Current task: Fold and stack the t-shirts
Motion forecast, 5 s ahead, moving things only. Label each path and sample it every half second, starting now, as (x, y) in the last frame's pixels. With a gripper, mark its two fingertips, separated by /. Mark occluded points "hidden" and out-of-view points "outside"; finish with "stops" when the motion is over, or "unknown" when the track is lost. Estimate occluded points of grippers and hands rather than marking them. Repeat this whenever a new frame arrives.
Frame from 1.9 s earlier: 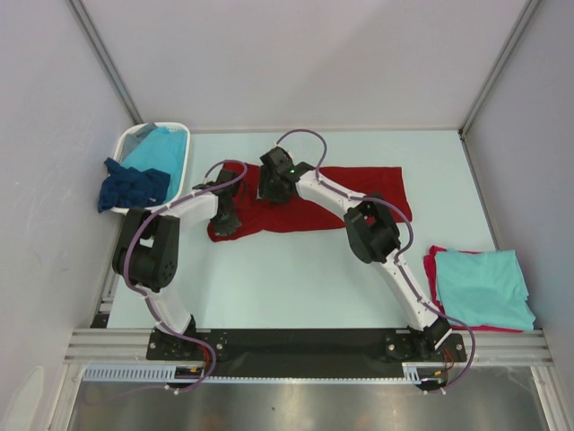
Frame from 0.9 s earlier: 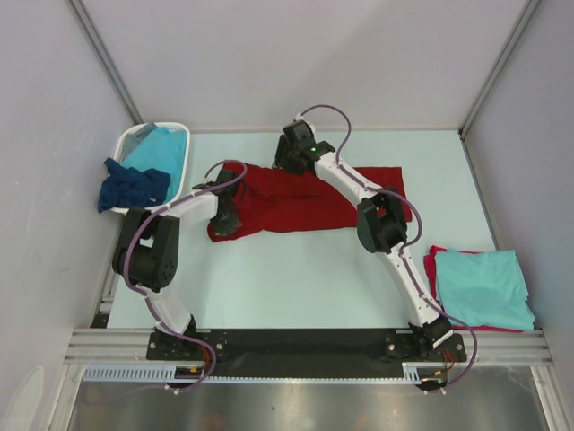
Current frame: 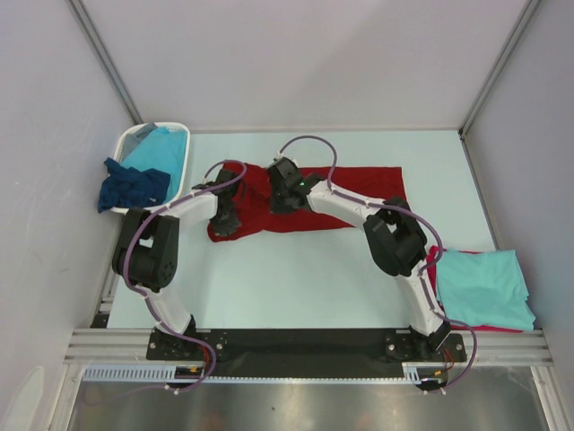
robot's left gripper: (228, 235)/(228, 235) (228, 236)/(228, 236) (228, 237)/(228, 237) (228, 237)/(228, 237) (228, 237)/(228, 237) (227, 227)/(231, 226) (245, 208)/(249, 207) (246, 204)/(250, 203) (246, 205)/(250, 204) (245, 210)/(249, 209) (246, 214)/(248, 214)
robot's right gripper: (273, 211)/(273, 211) (265, 208)/(265, 208) (267, 200)/(267, 200) (273, 190)/(273, 190) (271, 182)/(278, 184) (304, 194)/(314, 196) (323, 223)/(324, 223) stops

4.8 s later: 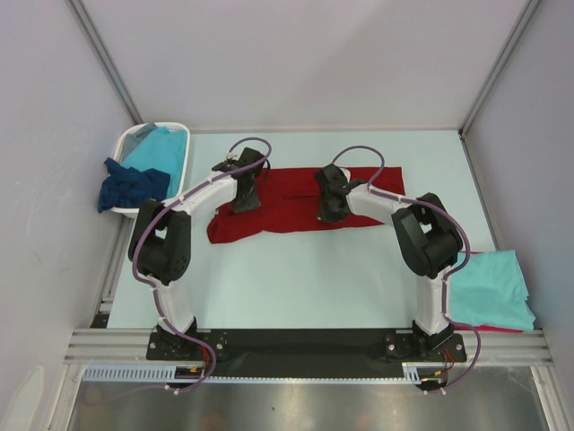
robot's left gripper: (245, 212)/(248, 211) (247, 215)/(250, 215) (248, 216)/(251, 215) (251, 219)/(253, 219) (251, 207)/(252, 207) (238, 195)/(239, 195) (237, 188)/(238, 187) (236, 205)/(243, 203) (248, 213)/(251, 213) (243, 214)/(245, 213) (236, 200)/(238, 199)

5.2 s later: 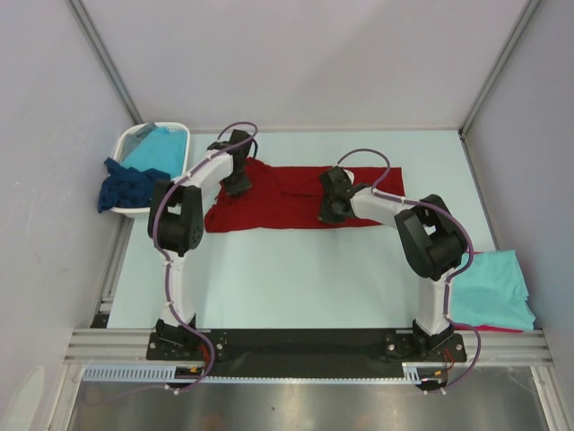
robot's left gripper: (236, 197)/(238, 197) (232, 192)/(236, 191) (230, 202)/(237, 200) (238, 191)/(245, 189) (241, 193)/(248, 192) (245, 203)/(252, 202) (243, 202)/(248, 201) (244, 202)/(244, 202) (244, 183)/(244, 183) (237, 196)/(242, 195) (235, 187)/(240, 186)

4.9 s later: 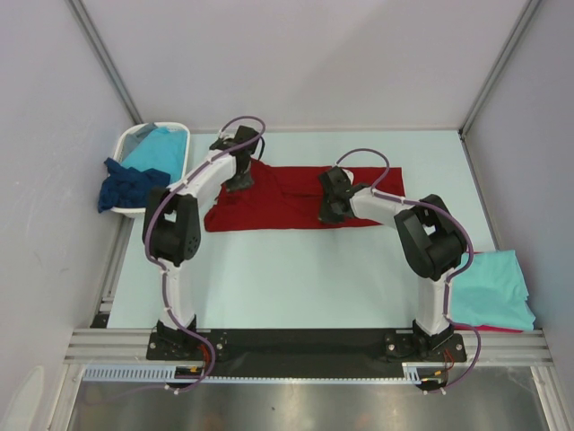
robot's left gripper: (233, 192)/(239, 190) (233, 200)/(237, 199) (234, 197)/(237, 196) (235, 187)/(238, 187) (230, 190)/(237, 188) (235, 195)/(243, 193) (237, 199)/(244, 198) (240, 198)/(240, 198) (237, 192)/(239, 192) (237, 186)/(237, 186) (235, 174)/(235, 174)

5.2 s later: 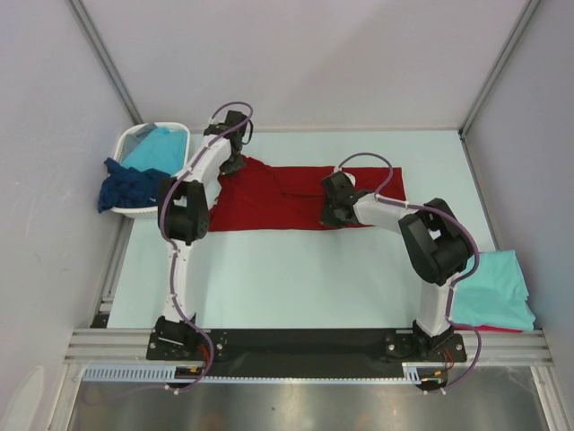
dark red t-shirt: (304, 198) (304, 198) (304, 198) (304, 198) (304, 198) (304, 198) (304, 198) (304, 198) (304, 197) (304, 199) (302, 209)
robot's left gripper: (229, 176)/(229, 176) (216, 175)/(229, 171) (233, 189)/(247, 186) (224, 221)/(236, 219) (226, 229)/(238, 226) (247, 202)/(264, 200) (246, 199)/(261, 197) (246, 204)/(261, 201) (253, 203)/(253, 203) (254, 204)/(254, 204) (261, 219)/(261, 219)
robot's right gripper: (324, 224)/(324, 224) (324, 225)/(324, 225) (323, 224)/(323, 224) (302, 206)/(302, 206) (316, 201)/(318, 202) (343, 166)/(352, 169) (348, 186)/(356, 189) (348, 189)/(358, 192) (355, 191)/(355, 191) (353, 194)/(353, 194) (336, 213)/(336, 213)

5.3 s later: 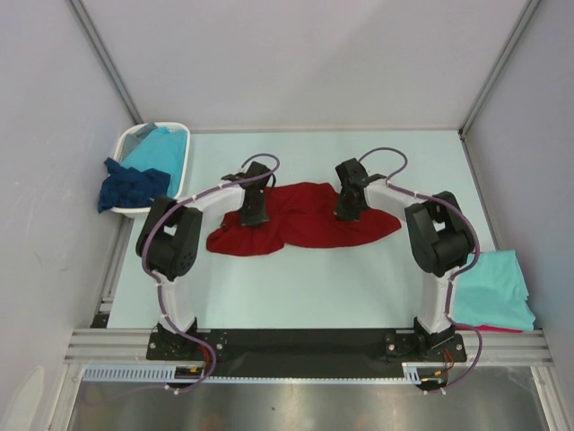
dark red t-shirt: (301, 219) (301, 229) (300, 238) (300, 246) stops
robot's left gripper: (258, 228)/(258, 228) (248, 247)/(248, 247) (244, 251)/(246, 251) (245, 206)/(260, 204) (245, 249)/(259, 248) (246, 254)/(256, 253) (248, 258)/(257, 258) (249, 240)/(262, 239) (252, 249)/(259, 248) (254, 251)/(258, 251) (257, 251)/(257, 251)
robot's right gripper: (339, 220)/(339, 220) (350, 240)/(350, 240) (348, 246)/(349, 246) (334, 202)/(346, 205) (352, 227)/(363, 230) (360, 234)/(362, 235) (357, 238)/(367, 240) (351, 229)/(364, 231) (358, 237)/(363, 238) (361, 243)/(362, 243) (362, 248)/(362, 248)

